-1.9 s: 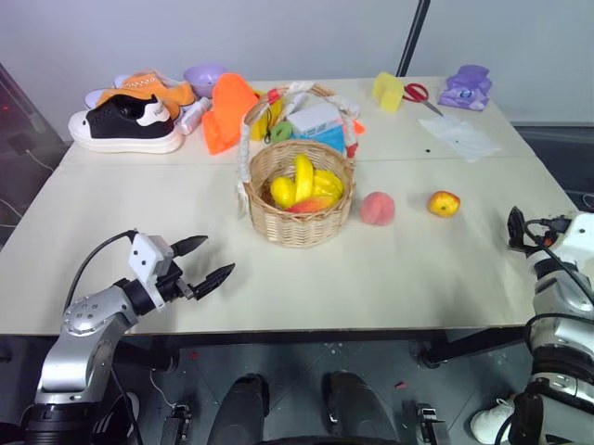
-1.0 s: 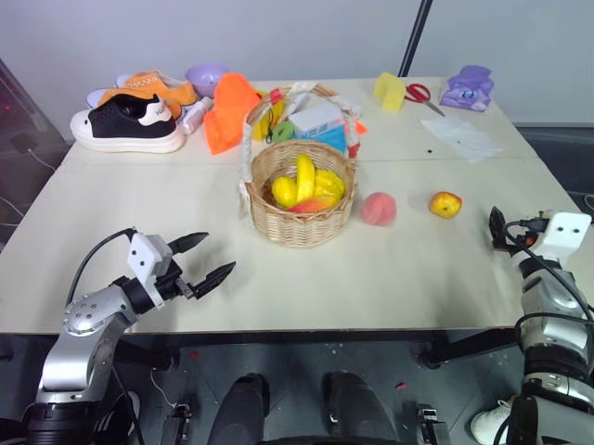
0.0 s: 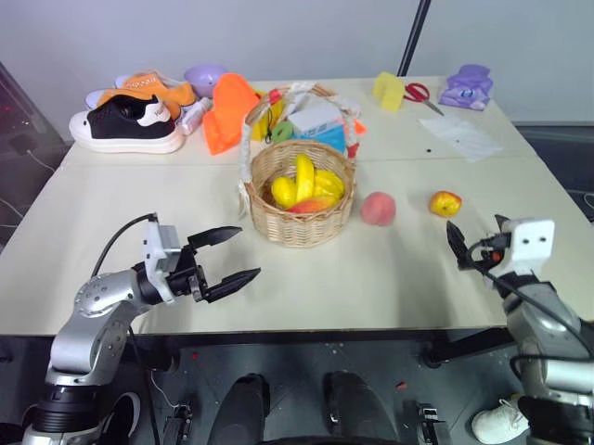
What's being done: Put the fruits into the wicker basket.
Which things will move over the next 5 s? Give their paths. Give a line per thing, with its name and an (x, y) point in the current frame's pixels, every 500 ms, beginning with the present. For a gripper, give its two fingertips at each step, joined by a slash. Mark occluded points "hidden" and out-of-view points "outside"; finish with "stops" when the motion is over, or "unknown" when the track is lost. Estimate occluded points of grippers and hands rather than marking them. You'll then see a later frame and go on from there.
red-yellow apple: (445, 204) (445, 204) (445, 204) (446, 203) (432, 201) (322, 172) (283, 196) (276, 203) stops
left gripper: (242, 229)/(261, 269) (243, 233)/(263, 271) (242, 235)/(264, 273) (238, 233)/(261, 269) (222, 225)/(247, 260) (219, 212)/(245, 246) (222, 219)/(249, 252) (238, 225)/(262, 261) (252, 229)/(272, 268) (254, 234)/(275, 273) (252, 236)/(273, 273)
right gripper: (447, 220)/(496, 214) (433, 208)/(468, 193) (425, 201)/(451, 183) (426, 203)/(445, 187) (413, 203)/(439, 188) (303, 182)/(332, 158) (277, 179)/(307, 150) (357, 208)/(392, 184) (374, 209)/(410, 191) (367, 202)/(400, 185) (364, 204)/(391, 187)

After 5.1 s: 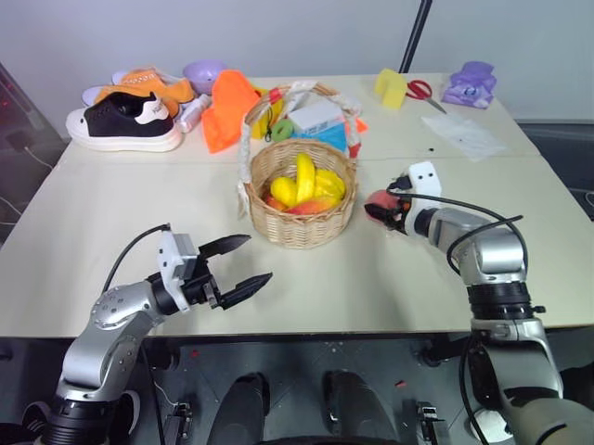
red-yellow apple: (277, 203) (277, 203) (277, 203) (277, 203) (277, 203) (277, 203) (270, 195) (355, 168) (459, 186) (467, 196) (467, 197)
pink peach: (381, 207) (351, 186) (320, 167) (284, 187) (274, 184) (272, 184) (267, 171) (360, 142) (472, 164) (482, 176) (480, 177)
wicker basket: (299, 184) (299, 184) (299, 184) (299, 184) (299, 184) (299, 184) (294, 177) (394, 150) (500, 182) (506, 198) (504, 199)
yellow banana: (304, 178) (304, 178) (304, 178) (304, 178) (304, 178) (304, 178) (299, 176) (394, 148) (507, 181) (514, 198) (512, 200)
yellow lemon: (284, 192) (284, 192) (284, 192) hidden (288, 195) (288, 195) (283, 185) (376, 158) (483, 181) (491, 193) (490, 195)
red-orange mango: (310, 206) (310, 206) (310, 206) (310, 206) (310, 206) (310, 206) (299, 203) (387, 180) (487, 207) (493, 218) (492, 219)
yellow starfruit: (327, 185) (327, 185) (327, 185) (327, 185) (327, 185) (327, 185) (322, 185) (419, 162) (528, 203) (531, 220) (528, 222)
left gripper: (251, 236)/(273, 273) (245, 227)/(269, 262) (239, 219)/(264, 253) (237, 225)/(264, 259) (238, 217)/(264, 252) (235, 218)/(261, 252) (235, 219)/(261, 253) (243, 204)/(266, 239) (281, 192)/(296, 230) (288, 197)/(301, 236) (278, 198)/(294, 234)
right gripper: (364, 205)/(389, 188) (332, 187)/(361, 169) (303, 171)/(336, 152) (321, 193)/(355, 166) (345, 168)/(385, 150) (332, 153)/(369, 133) (343, 148)/(355, 145) (452, 126)/(465, 122) (575, 178)/(586, 172) (573, 196)/(590, 191) (527, 203)/(568, 206)

